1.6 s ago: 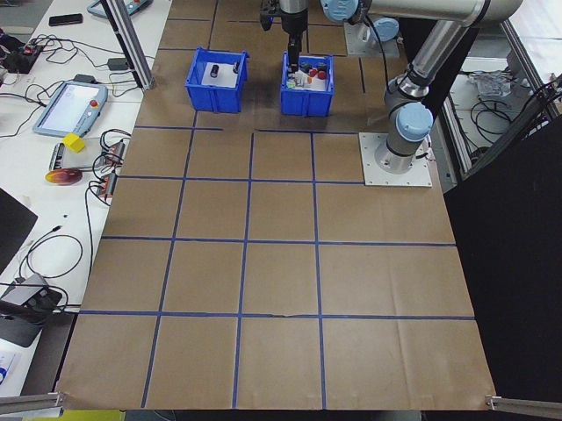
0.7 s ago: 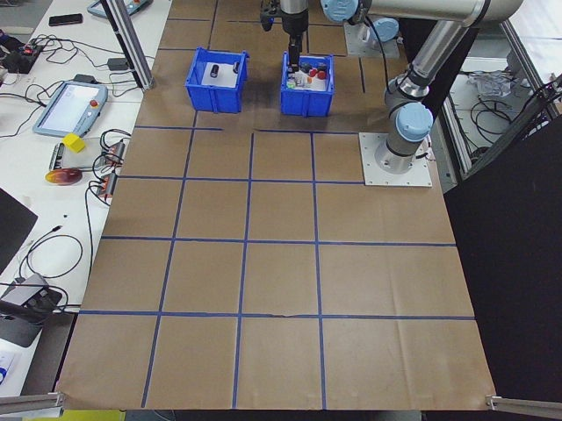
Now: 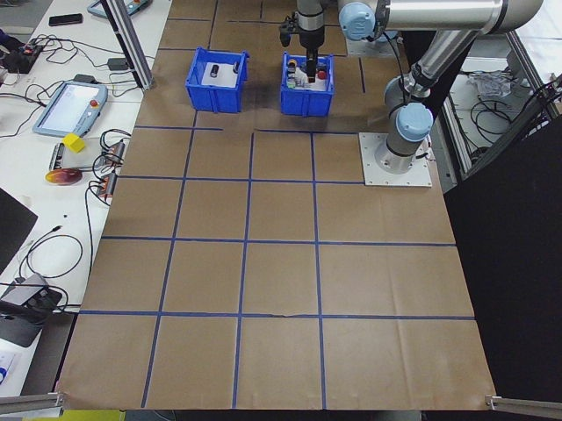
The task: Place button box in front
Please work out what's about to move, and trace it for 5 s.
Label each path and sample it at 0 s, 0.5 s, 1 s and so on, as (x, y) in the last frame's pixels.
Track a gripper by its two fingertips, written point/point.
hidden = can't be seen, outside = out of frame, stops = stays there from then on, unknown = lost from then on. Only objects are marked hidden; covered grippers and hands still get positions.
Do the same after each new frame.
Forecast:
blue bin with colorful buttons: (306, 84) (306, 84) (306, 84) (306, 84) (306, 84) (306, 84) (307, 84) (310, 85) (313, 85) (295, 82) (273, 78)
blue bin with dark cylinders: (217, 80) (217, 80) (217, 80) (217, 80) (217, 80) (217, 80) (217, 80) (216, 79) (215, 79) (212, 49) (208, 11)
left gripper: outside outside outside outside (223, 47)/(247, 48) (227, 61)/(250, 61) (231, 71)/(251, 71) (234, 70)/(247, 70) (237, 68)/(242, 68) outside outside
right gripper: (311, 82)/(312, 72) (330, 74)/(325, 63) (348, 66)/(337, 56) (350, 67)/(333, 60) (352, 68)/(329, 64) (351, 75)/(327, 71) (348, 80)/(327, 76) (344, 78)/(330, 76) (340, 77)/(334, 76) (323, 73)/(318, 72) (303, 70)/(299, 69)

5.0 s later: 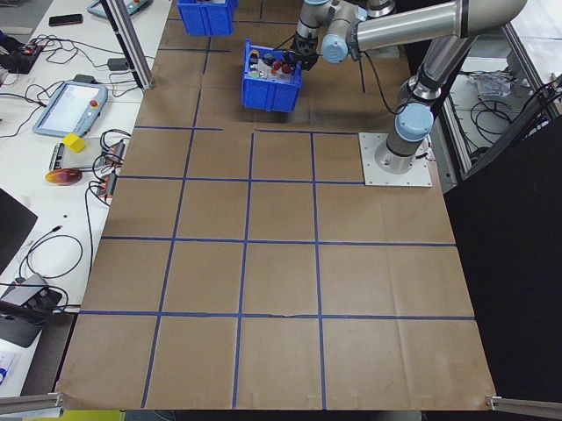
blue bin with colorful buttons: (271, 77) (246, 74) (220, 72) (216, 71) (217, 72) (219, 73) stops
blue bin with dark cylinders: (207, 8) (221, 6) (235, 5) (241, 4) (247, 2) (250, 2) hidden hidden (285, 22) (285, 34) (288, 54)
left gripper: outside outside outside outside outside outside outside outside (307, 10)/(312, 10) (308, 21)/(313, 21) (311, 42)/(316, 42)
right gripper: (301, 69)/(297, 68) (273, 66)/(269, 65) (246, 62)/(241, 61) (241, 62)/(237, 61) (243, 63)/(238, 62) (246, 64)/(237, 63) (254, 65)/(238, 61) (266, 58)/(255, 51) (278, 51)/(272, 42) (280, 51)/(279, 40) (278, 57)/(279, 45)

